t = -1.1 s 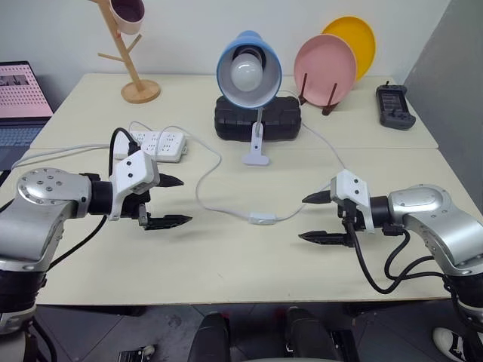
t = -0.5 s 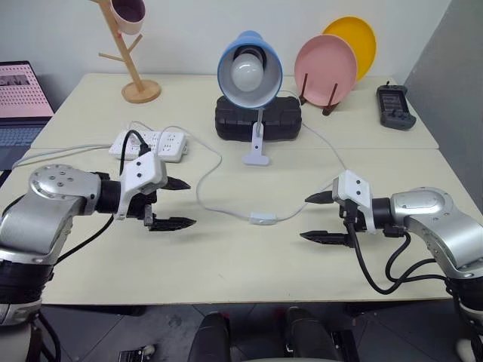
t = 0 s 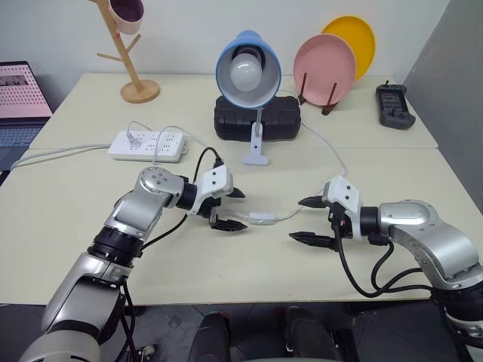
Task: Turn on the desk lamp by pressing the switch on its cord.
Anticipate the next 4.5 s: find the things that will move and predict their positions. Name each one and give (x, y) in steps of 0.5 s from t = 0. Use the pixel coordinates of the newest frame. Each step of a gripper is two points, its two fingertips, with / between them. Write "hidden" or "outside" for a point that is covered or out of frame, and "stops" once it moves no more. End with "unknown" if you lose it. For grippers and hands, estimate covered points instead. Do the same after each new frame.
white inline cord switch: (263, 219) (263, 219) (263, 219) (271, 204) (275, 187) (279, 187) (279, 185) (278, 183) (268, 191) (244, 204)
left gripper: (245, 196)/(248, 227) (259, 205)/(260, 226) (254, 213)/(256, 224) (263, 202)/(266, 211) (270, 192)/(274, 196) (275, 194)/(278, 197) (275, 193)/(278, 196) (273, 192)/(277, 195) (262, 196)/(266, 201) (235, 199)/(238, 210)
right gripper: (298, 203)/(288, 235) (296, 204)/(285, 236) (297, 204)/(286, 236) (294, 208)/(284, 229) (285, 200)/(279, 204) (276, 184)/(274, 185) (274, 186)/(273, 188) (276, 189)/(274, 190) (285, 195)/(282, 203) (303, 195)/(294, 228)

